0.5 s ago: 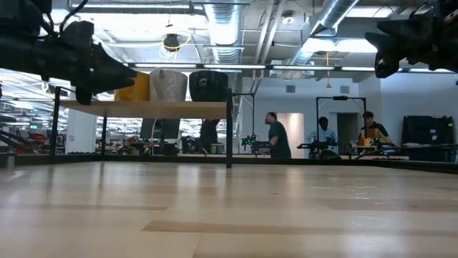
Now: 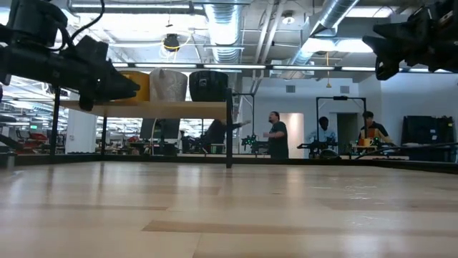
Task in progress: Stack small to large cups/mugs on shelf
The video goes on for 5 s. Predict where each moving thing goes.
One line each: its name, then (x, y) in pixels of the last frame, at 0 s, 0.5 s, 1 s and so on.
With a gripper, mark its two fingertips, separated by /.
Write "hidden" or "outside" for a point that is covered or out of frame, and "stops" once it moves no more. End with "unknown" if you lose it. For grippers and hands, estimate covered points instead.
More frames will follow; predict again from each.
robot's left gripper: (137, 93)/(140, 88) (135, 98)/(139, 93) (127, 88)/(130, 83) (125, 86)/(127, 80) (119, 95)/(121, 89) stops
robot's right gripper: (373, 28)/(362, 39) (372, 34)/(362, 44) (375, 24)/(365, 35) (382, 21)/(369, 34) (374, 28)/(364, 40) (364, 48)/(357, 59) (363, 54)/(356, 66) stops

